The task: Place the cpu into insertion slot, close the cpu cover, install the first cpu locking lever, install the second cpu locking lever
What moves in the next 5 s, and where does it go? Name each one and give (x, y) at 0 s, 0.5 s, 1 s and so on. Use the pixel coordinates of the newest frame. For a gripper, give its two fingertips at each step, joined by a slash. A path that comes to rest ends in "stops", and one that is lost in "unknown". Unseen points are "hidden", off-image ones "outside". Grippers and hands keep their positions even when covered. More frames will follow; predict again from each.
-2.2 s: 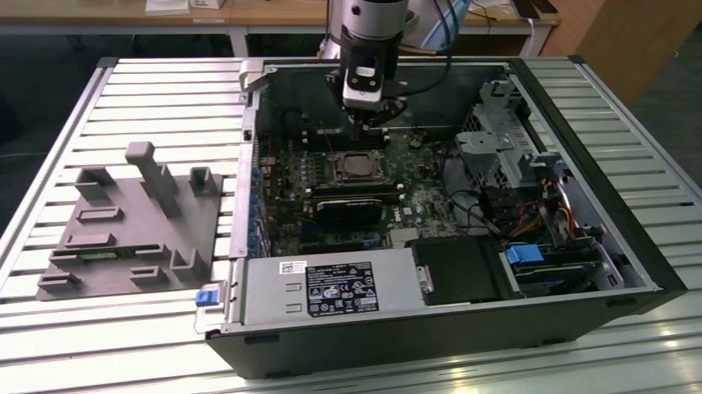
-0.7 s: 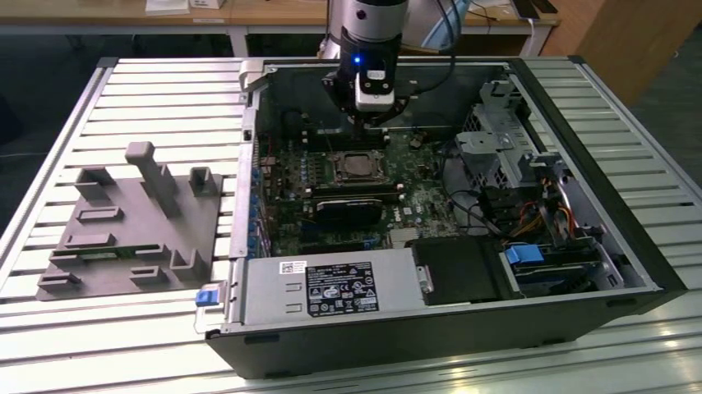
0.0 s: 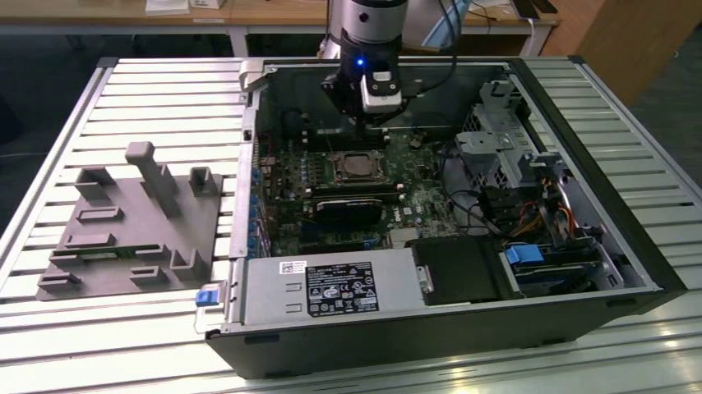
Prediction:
gripper: (361, 143)/(360, 143) (360, 143)/(360, 143) (360, 144)/(360, 143) (360, 144)/(359, 144) (359, 144)/(359, 144) (359, 145)/(359, 145) (354, 145)/(353, 145) (343, 146)/(342, 146) (333, 147)/(332, 147) (326, 147)/(326, 147) (322, 145)/(321, 145)

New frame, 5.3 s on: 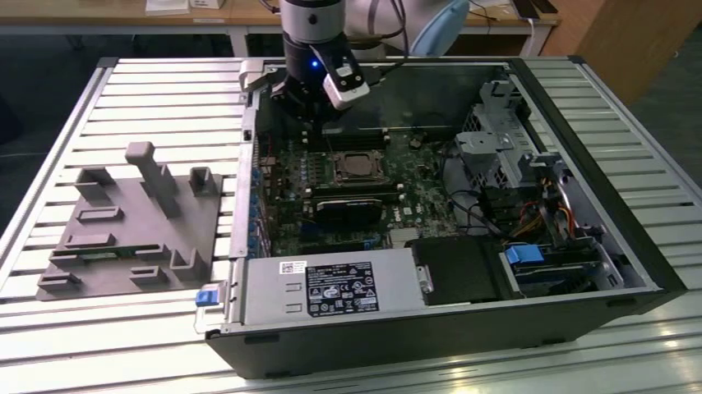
metal CPU locking lever: (329, 143) (329, 143) (329, 143) (330, 142) (331, 141) (332, 140) (332, 140) (334, 140) (336, 139) (351, 144) (351, 144)
gripper: (319, 144)/(318, 144) (316, 141)/(315, 141) (316, 139)/(315, 139) (318, 139)/(317, 139) (324, 138)/(323, 138) (326, 138)/(325, 138) (326, 138)/(326, 138) (329, 138)/(329, 138) (332, 138)/(332, 138) (336, 138)/(336, 138) (343, 138)/(342, 138)

